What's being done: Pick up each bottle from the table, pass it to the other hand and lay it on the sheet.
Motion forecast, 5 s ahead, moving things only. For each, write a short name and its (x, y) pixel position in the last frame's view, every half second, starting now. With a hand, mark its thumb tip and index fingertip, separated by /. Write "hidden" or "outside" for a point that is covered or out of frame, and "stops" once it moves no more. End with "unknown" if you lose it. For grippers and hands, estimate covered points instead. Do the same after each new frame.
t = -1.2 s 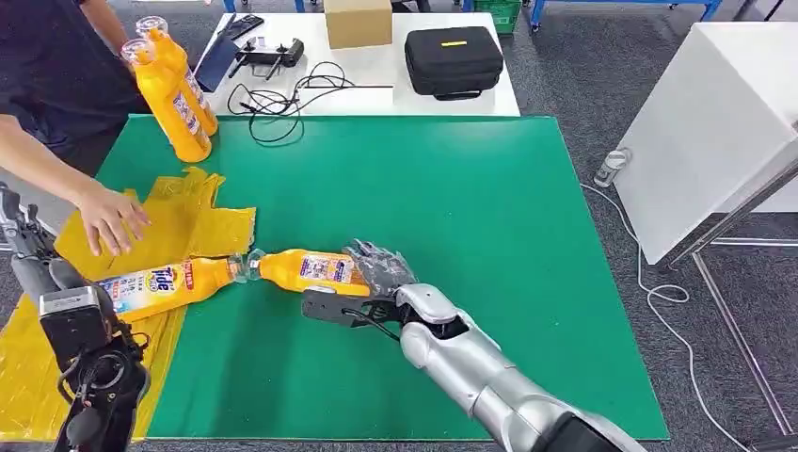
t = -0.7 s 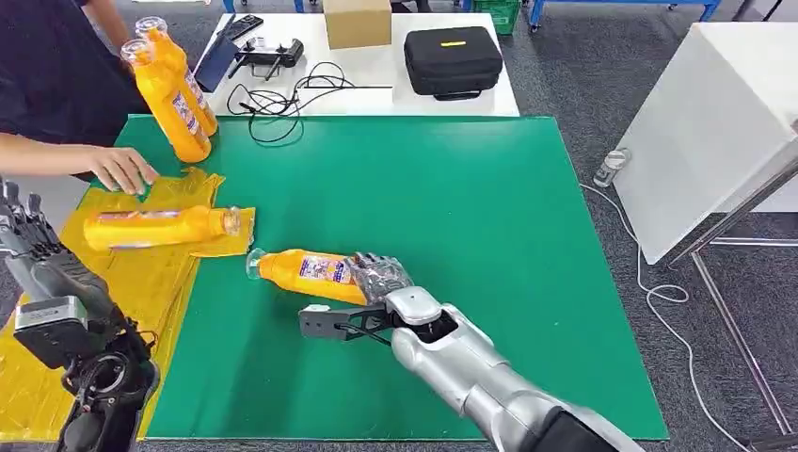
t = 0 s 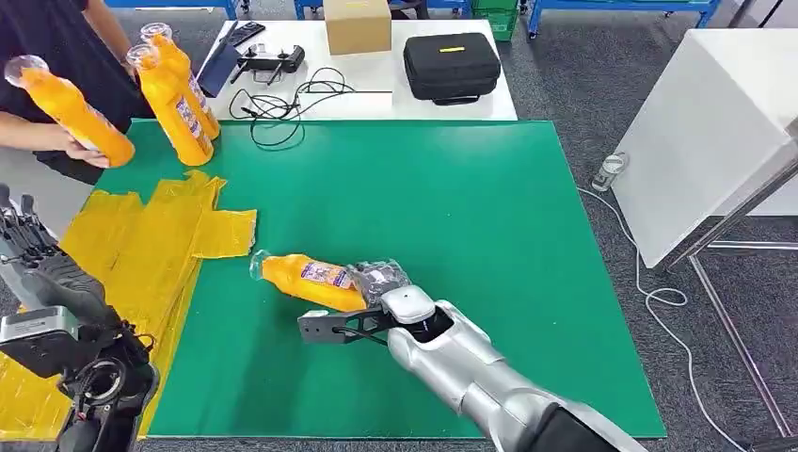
orange detergent bottle: (318, 282) (316, 299) (316, 311) (322, 277) (308, 164) (278, 170) (218, 205) (190, 229) (190, 238) (179, 247) (119, 252)
orange detergent bottle: (74, 115) (106, 99) (132, 86) stops
left robot hand: (6, 273)/(2, 189) (4, 277)/(8, 193) (2, 278)/(13, 195) (23, 269)/(43, 191) (113, 250)/(149, 184) (163, 246)/(168, 189) (191, 242)/(172, 183) (186, 247)/(173, 174) (188, 251)/(177, 188) (182, 256)/(171, 199) (145, 263)/(131, 203)
right robot hand: (353, 306)/(347, 267) (354, 318)/(354, 278) (357, 327)/(361, 286) (363, 296)/(368, 258) (352, 200)/(359, 159) (326, 207)/(336, 166) (271, 241)/(288, 203) (243, 268)/(260, 232) (240, 280)/(257, 244) (247, 278)/(266, 238) (296, 221)/(318, 162)
human hand: (90, 140)/(105, 160) (117, 127)/(132, 147) (138, 115)/(150, 133) (132, 114)/(136, 128) (142, 151)/(144, 169) (139, 150)/(141, 168) stops

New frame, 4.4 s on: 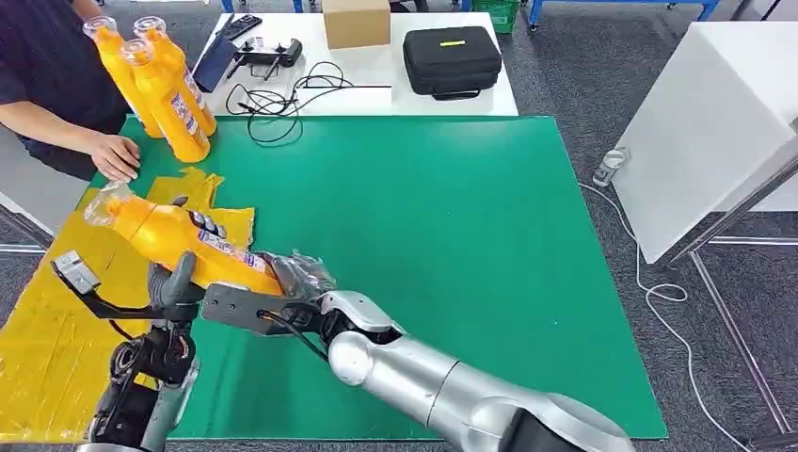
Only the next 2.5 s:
orange detergent bottle: (191, 246) (131, 251) (89, 273) (105, 312) (154, 324) (176, 323)
left robot hand: (190, 255)/(180, 199) (152, 262)/(139, 202) (128, 278)/(108, 223) (148, 311)/(135, 261) (192, 334)/(202, 277) (214, 337)/(226, 275)
right robot hand: (237, 290)/(256, 253) (286, 233)/(308, 177) (329, 186)/(346, 124) (346, 171)/(354, 116) (338, 179)/(346, 122) (332, 184)/(340, 127)

